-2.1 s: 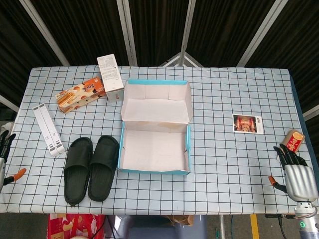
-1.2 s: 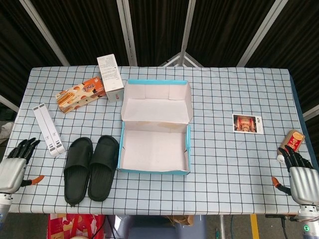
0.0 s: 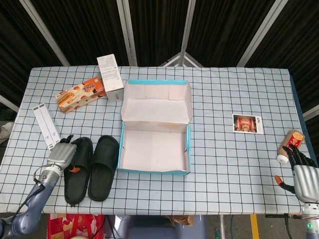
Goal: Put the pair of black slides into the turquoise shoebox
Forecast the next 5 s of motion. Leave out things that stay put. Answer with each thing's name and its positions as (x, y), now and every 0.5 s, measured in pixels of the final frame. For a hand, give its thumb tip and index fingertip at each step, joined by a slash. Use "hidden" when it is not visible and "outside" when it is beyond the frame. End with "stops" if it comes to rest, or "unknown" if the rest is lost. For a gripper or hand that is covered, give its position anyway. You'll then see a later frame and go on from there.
black slide sandal: (78, 171) (77, 171) (74, 169) (73, 157) (104, 125) (159, 124) (161, 133) (156, 133) (156, 133) (157, 134) (157, 136)
left robot hand: (80, 169)/(73, 135) (78, 166)/(72, 133) (75, 163)/(71, 129) (75, 151)/(74, 117) (111, 122)/(131, 91) (159, 135)/(207, 129) (161, 142)/(203, 143) (156, 142)/(195, 142) (154, 141)/(193, 140) (155, 143)/(193, 143) (156, 145)/(192, 146)
right robot hand: (276, 176)/(283, 146) (276, 176)/(283, 146) (276, 176)/(283, 146) (276, 176)/(284, 147) (278, 176)/(286, 148) (280, 177)/(289, 149) (283, 176)/(292, 149) (283, 176)/(293, 149) (283, 176)/(293, 149) stops

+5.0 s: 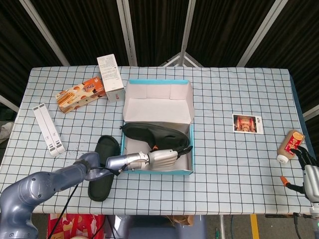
black slide sandal: (157, 136) (155, 135) (158, 134) (158, 132) (155, 129) (156, 133) (157, 133) stops
left robot hand: (156, 145)/(192, 146) (155, 143)/(191, 142) (157, 142)/(193, 138) (158, 140)/(192, 134) (157, 137)/(186, 127) (157, 140)/(186, 130) (158, 138)/(189, 131) (158, 136)/(193, 132) (157, 135)/(192, 131) (135, 138)/(166, 126) (104, 150)/(121, 126)

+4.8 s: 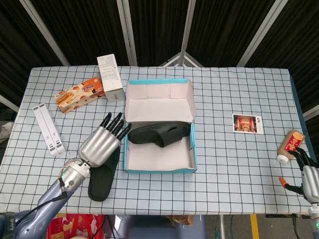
black slide sandal: (104, 168) (104, 168) (106, 167) (109, 167) (109, 167) (109, 167) (109, 167) (107, 168) (102, 166) (90, 161) (121, 134)
left robot hand: (113, 143)/(131, 123) (92, 160)/(106, 129) (96, 162)/(105, 128) (102, 165)/(104, 128) (107, 166)/(104, 127) (109, 165)/(106, 127) (111, 165)/(110, 128) (107, 164)/(111, 129) (103, 160)/(111, 127) (95, 152)/(102, 120) (130, 139)/(161, 116)

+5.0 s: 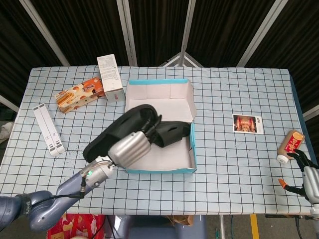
black slide sandal: (159, 133) (159, 133) (159, 133) (159, 135) (159, 137) (160, 137) (160, 137) (159, 138) (158, 139) (153, 142) (155, 142)
black slide sandal: (121, 134) (160, 149) (168, 151) (163, 152) (159, 152) (160, 152) (160, 152) (159, 152) (157, 152) (151, 154) (152, 155)
turquoise shoebox: (160, 127) (160, 127) (160, 127) (160, 127) (159, 127) (160, 127) (161, 127) (160, 127) (159, 128) (155, 131) (156, 131)
left robot hand: (130, 139)/(161, 116) (162, 154)/(204, 150) (169, 156)/(211, 158) (164, 155)/(202, 158) (160, 156)/(196, 158) (161, 156)/(197, 159) (161, 157)/(197, 160) (157, 154)/(196, 158) (155, 150)/(195, 152) (150, 150)/(190, 150) (151, 151)/(191, 146)

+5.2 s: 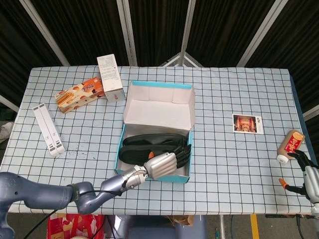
left robot hand: (152, 152)/(191, 145) (150, 155)/(189, 148) (147, 158)/(185, 153) (143, 160)/(179, 151) (142, 160)/(168, 156) (136, 155)/(158, 149) (134, 155)/(153, 149) stops

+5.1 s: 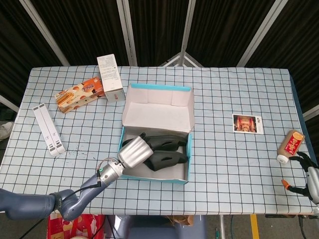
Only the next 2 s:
left robot hand: (136, 154)/(153, 149) (133, 153)/(150, 147) (134, 154)/(153, 148) (112, 154)/(131, 134) (58, 158)/(62, 130)

